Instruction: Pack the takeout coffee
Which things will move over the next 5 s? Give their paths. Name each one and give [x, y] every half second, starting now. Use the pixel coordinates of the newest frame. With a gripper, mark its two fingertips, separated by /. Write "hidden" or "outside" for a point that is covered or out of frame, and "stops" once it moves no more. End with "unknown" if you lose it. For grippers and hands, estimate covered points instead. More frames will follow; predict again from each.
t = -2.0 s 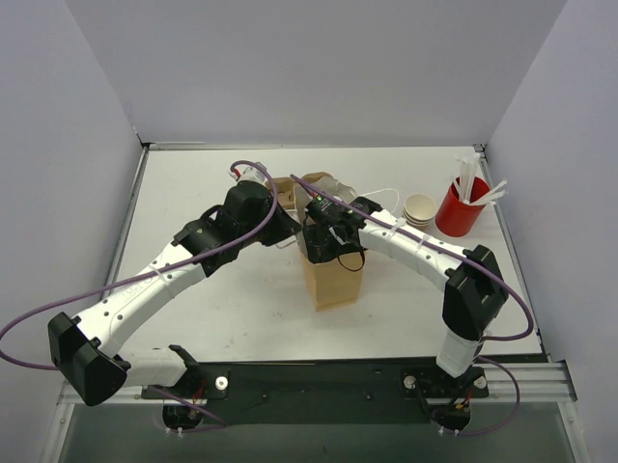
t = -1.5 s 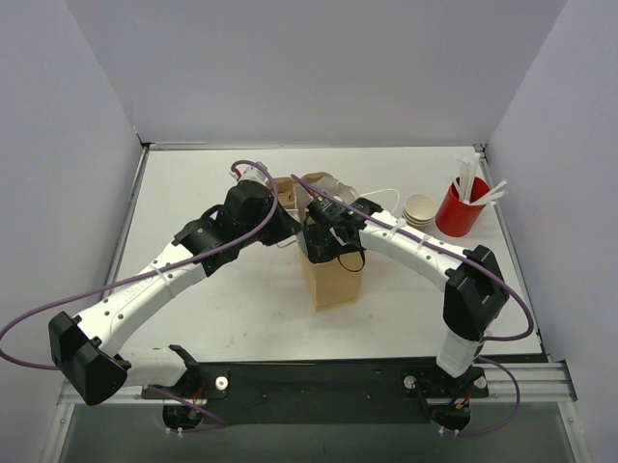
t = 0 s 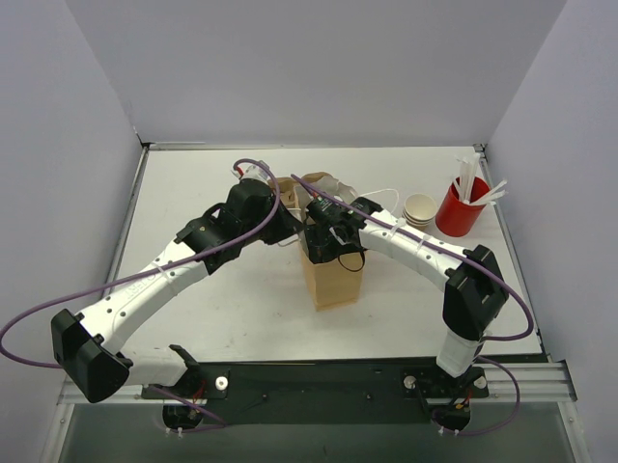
robot's right gripper: [318, 269]/[341, 264] [319, 269]/[342, 264] [319, 270]/[347, 264] [319, 271]/[351, 264] [321, 271]/[353, 264] [322, 270]/[354, 262] [323, 267]/[355, 260] [322, 263]/[356, 256] [322, 262]/[355, 256] [320, 260]/[354, 255] [318, 254]/[351, 251]

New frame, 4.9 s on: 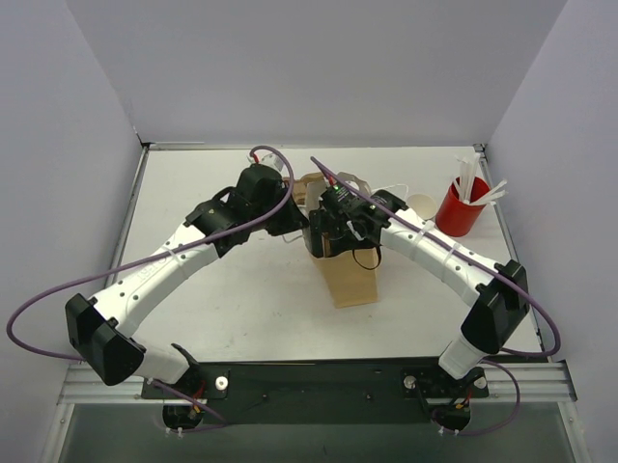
robot's left gripper: [306, 222]/[306, 222] [307, 221]/[307, 221] [307, 221]/[307, 221] [307, 221]/[307, 221] [307, 220]/[307, 220] [308, 220]/[308, 220] [308, 220]/[308, 220] [308, 217]/[314, 216] [306, 214]/[312, 212] [305, 209]/[313, 207] [305, 206]/[312, 205]
robot's right gripper: [319, 255]/[352, 251] [316, 253]/[349, 250] [319, 245]/[352, 245] [314, 245]/[346, 245] [312, 240]/[343, 240] [314, 236]/[345, 235] [322, 219]/[352, 217] [356, 199]/[390, 202] [408, 190]/[445, 203] [449, 199]/[474, 213] [442, 180]/[465, 185]

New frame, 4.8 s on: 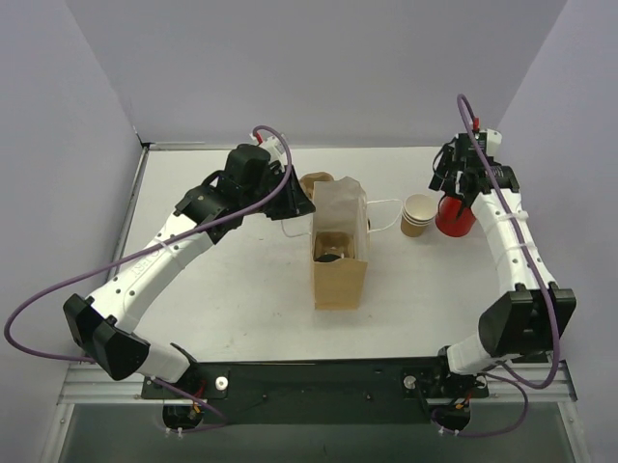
white wrapped straw: hidden hidden hidden hidden hidden hidden [451, 154] [370, 163] [354, 208] [344, 225] [340, 230]
robot's left gripper: [306, 208]/[314, 207] [303, 202]/[311, 201] [304, 200]/[311, 199] [301, 198]/[308, 197] [299, 197]/[306, 196] [297, 196]/[304, 194] [294, 197]/[301, 195] [290, 194]/[297, 192] stops
robot's right gripper: [442, 186]/[466, 194] [445, 177]/[466, 180] [454, 181]/[460, 181] [460, 174]/[460, 174] [491, 155]/[491, 155] [498, 146]/[498, 146] [470, 145]/[470, 145] [401, 150]/[401, 150] [376, 186]/[376, 186] [348, 204]/[348, 204] [342, 208]/[342, 208]

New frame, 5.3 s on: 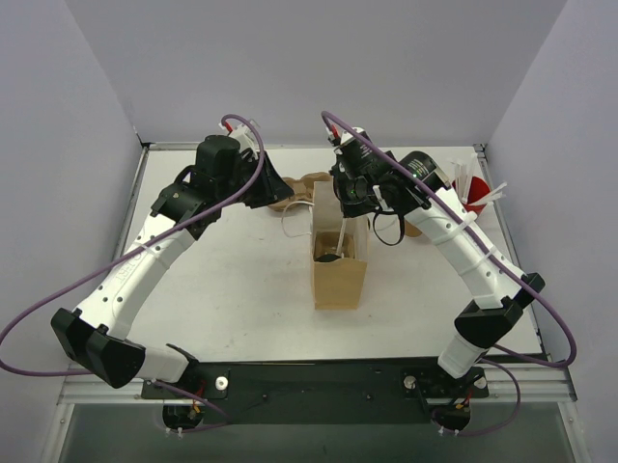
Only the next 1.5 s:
white wrapped straw: [343, 232] [353, 243] stops
robot's right gripper: [342, 209]/[343, 208] [336, 210]/[349, 206] [330, 208]/[357, 201] [333, 204]/[369, 194]

